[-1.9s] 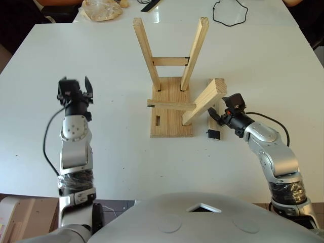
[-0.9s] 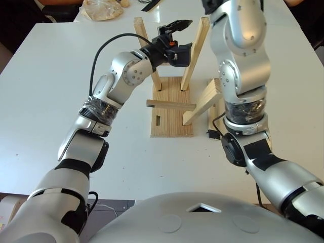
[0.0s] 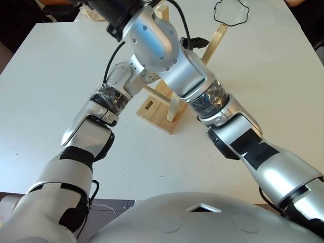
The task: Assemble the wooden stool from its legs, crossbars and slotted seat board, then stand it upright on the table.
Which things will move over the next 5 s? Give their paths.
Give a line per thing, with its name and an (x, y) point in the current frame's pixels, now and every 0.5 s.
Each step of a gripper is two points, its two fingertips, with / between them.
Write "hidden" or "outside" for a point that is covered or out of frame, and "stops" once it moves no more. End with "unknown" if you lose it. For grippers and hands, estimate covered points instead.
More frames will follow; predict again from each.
wooden leg with black tip: (214, 109) (214, 109) (214, 109) (214, 110) (214, 111) (215, 110) (230, 102) hidden (191, 7) (169, 4) (147, 2)
left gripper: (209, 42)/(204, 62) (177, 22)/(186, 44) (96, 16)/(119, 19) (94, 38)/(114, 39) (91, 60)/(109, 58) (89, 77)/(105, 73) (78, 53)/(92, 45) outside (159, 0)/(170, 0) outside outside
right gripper: outside outside (213, 9)/(238, 0) (210, 51)/(232, 42) (207, 93)/(227, 85) (210, 124)/(225, 118) (228, 91)/(239, 89) (230, 10)/(241, 5) (212, 49)/(220, 24) (207, 49)/(214, 25) (203, 49)/(207, 26)

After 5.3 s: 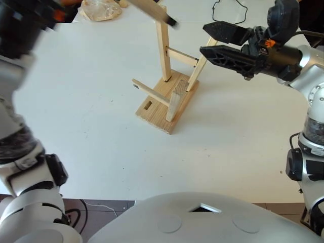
wooden stool: (176, 82) (176, 82) (197, 84) (202, 84) (201, 84) (196, 81) (191, 77) (189, 75) (188, 74) (189, 73) (182, 73)
wooden leg with black tip: (134, 0) (103, 65) (125, 89) (147, 98) (161, 104) (155, 99) (154, 90) (158, 87) (159, 86) (161, 86) (156, 85)
left gripper: outside (90, 66)/(100, 67) (124, 77)/(133, 83) (149, 85)/(157, 95) (166, 92)/(173, 105) (163, 88)/(168, 102) (162, 80)/(166, 94) (167, 77)/(171, 91) (168, 77)/(173, 92) (170, 78)/(174, 92) (165, 77)/(167, 91)
right gripper: (200, 49)/(203, 27) (193, 27)/(203, 9) (197, 22)/(210, 6) (223, 22)/(238, 11) (246, 26)/(263, 21) (235, 17)/(253, 15) (204, 12)/(222, 7) (171, 43)/(180, 33) (173, 67)/(174, 65) (225, 38)/(227, 37) (241, 30)/(244, 29)

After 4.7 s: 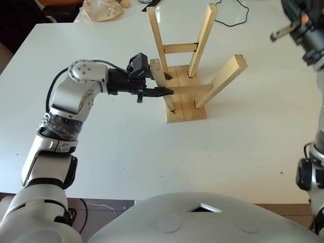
wooden stool: (189, 73) (178, 72) (176, 73) (175, 74) (174, 72) (175, 72) (177, 72) (178, 71) stops
wooden leg with black tip: (163, 86) (151, 84) (149, 85) (146, 86) (144, 82) (146, 82) (149, 82) (150, 82) (150, 82) (150, 81) (154, 83)
left gripper: (172, 77)/(174, 92) (161, 76)/(163, 90) (159, 77)/(161, 91) (153, 80)/(157, 96) (109, 83)/(119, 87) (124, 63)/(129, 64) (134, 63)/(137, 64) (136, 66)/(139, 67) outside outside outside
right gripper: (279, 0)/(282, 0) (216, 50)/(218, 48) (213, 62)/(216, 60) (223, 52)/(225, 50) (232, 60)/(234, 59) (220, 64)/(223, 63) (217, 68)/(220, 67) (217, 70)/(220, 69) outside outside outside

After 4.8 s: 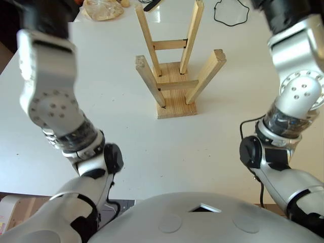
wooden stool: (177, 68) (181, 69) (185, 79) (187, 85) (187, 85) (187, 85) (187, 85) (186, 88) (184, 93) (180, 92) (178, 91)
wooden leg with black tip: (150, 81) (158, 85) (196, 97) (220, 104) (220, 104) (220, 104) (220, 104) (223, 105) (227, 96) (218, 78) (207, 71)
left gripper: outside (163, 63)/(164, 65) (203, 64)/(204, 66) (114, 31)/(117, 33) (61, 32)/(63, 34) (99, 70)/(101, 71) (138, 107)/(139, 109) (146, 115)/(146, 116) (142, 129)/(143, 131) (136, 125)/(136, 127) (132, 113)/(132, 115)
right gripper: outside (235, 0)/(239, 0) (238, 0)/(241, 0) (255, 26)/(258, 25) (253, 64)/(255, 62) (235, 97)/(236, 95) (216, 130)/(216, 129) (216, 128)/(217, 126) (221, 127)/(222, 125) (224, 124)/(225, 122) (225, 114)/(225, 112)

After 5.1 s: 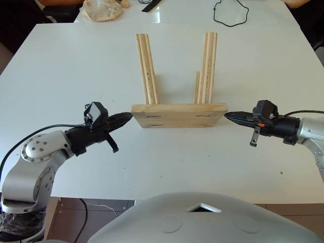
wooden stool: (178, 91) (178, 91) (178, 91) (178, 91) (180, 81) (183, 57) (185, 34) (181, 42) (179, 45) stops
wooden leg with black tip: (207, 71) (207, 71) (207, 71) (207, 71) (211, 55) hidden hidden (201, 42) stops
left gripper: (132, 113)/(133, 115) (119, 123)/(124, 131) (139, 113)/(142, 129) (147, 117)/(149, 127) (143, 108)/(147, 117) (141, 72)/(144, 71) (136, 36)/(137, 23) (116, 36)/(110, 20) (70, 23)/(61, 6) (57, 43)/(64, 32) (54, 39)/(68, 28)
right gripper: (224, 116)/(225, 114) (229, 126)/(231, 117) (214, 130)/(218, 113) (206, 128)/(209, 117) (213, 111)/(217, 101) (224, 65)/(226, 67) (234, 20)/(232, 34) (233, 21)/(229, 40) (265, 5)/(254, 25) (267, 30)/(279, 39) (266, 31)/(285, 38)

